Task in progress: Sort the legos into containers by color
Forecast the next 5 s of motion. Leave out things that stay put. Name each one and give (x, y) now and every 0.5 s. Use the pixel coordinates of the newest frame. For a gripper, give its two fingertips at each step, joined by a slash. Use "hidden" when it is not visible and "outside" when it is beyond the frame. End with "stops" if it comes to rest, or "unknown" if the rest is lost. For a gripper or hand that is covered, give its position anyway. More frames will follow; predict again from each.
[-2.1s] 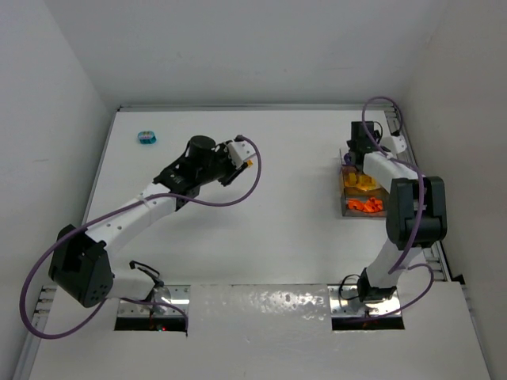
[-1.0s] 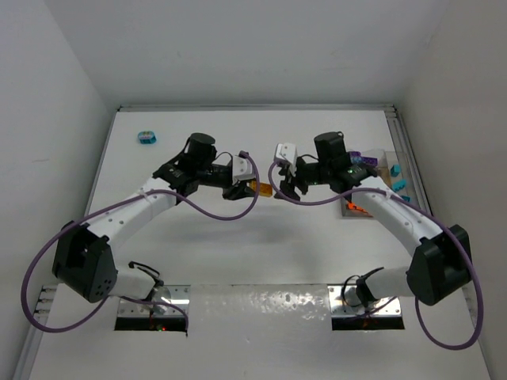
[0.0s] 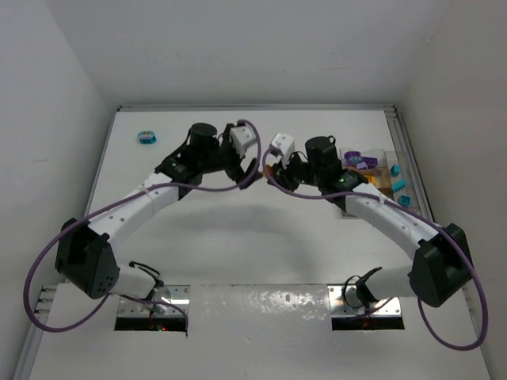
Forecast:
yellow lego brick: (272, 172) (357, 180) (364, 180) stops
rounded teal lego brick: (147, 137) (147, 137) (147, 137) (147, 137) (147, 137) (147, 137) (147, 137) (147, 137) (148, 138) (151, 145) (155, 152)
robot's left gripper: (248, 152)/(262, 175) (157, 128)/(182, 124) (140, 136)/(163, 129) (138, 133)/(161, 126) (137, 127)/(160, 120) (127, 107)/(149, 113) (139, 136)/(147, 156) (140, 125)/(149, 146) (146, 126)/(155, 142) (157, 139)/(162, 147) (154, 148)/(160, 160)
robot's right gripper: (269, 179)/(273, 173) (356, 176)/(362, 181) (369, 170)/(373, 177) (369, 161)/(377, 177) (351, 141)/(364, 153) (343, 138)/(359, 147) (336, 143)/(352, 150) (333, 146)/(350, 151) (326, 140)/(344, 144) (329, 138)/(347, 141) (334, 136)/(353, 140)

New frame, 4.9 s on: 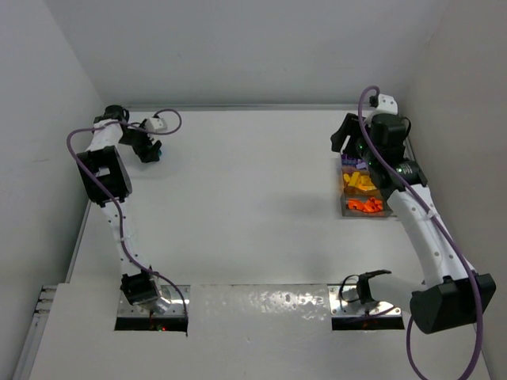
rounded teal lego brick: (154, 151) (157, 153) (181, 151) (221, 144) (262, 138) (265, 137) (287, 141) hidden hidden hidden (400, 185)
robot's left gripper: (155, 146)/(161, 158) (155, 154)/(158, 160) (190, 140)/(193, 148) (256, 129)/(257, 139) (267, 135)/(267, 145) (266, 135)/(266, 146) (261, 123)/(266, 147) (210, 124)/(232, 140) (179, 139)/(203, 151) (175, 140)/(199, 151) (175, 140)/(199, 151)
robot's right gripper: (334, 136)/(353, 139) (338, 137)/(358, 141) (308, 143)/(325, 145) (279, 118)/(291, 126) (266, 129)/(277, 137) (267, 133)/(276, 139) (277, 138)/(281, 141) (392, 148)/(400, 149) (403, 174)/(410, 174) (402, 180)/(409, 179) (398, 173)/(416, 174)

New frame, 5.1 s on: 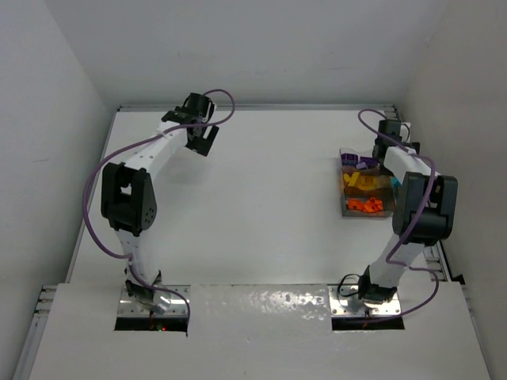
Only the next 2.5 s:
robot's left gripper: (175, 140)/(199, 151) (177, 138)/(202, 149) (170, 138)/(197, 148) (160, 177)/(188, 189) (152, 189)/(181, 200) (149, 187)/(179, 198)
robot's right gripper: (398, 174)/(416, 174) (397, 165)/(420, 172) (385, 187)/(414, 203) (385, 206)/(410, 225) (380, 216)/(404, 235) (380, 218)/(404, 237)

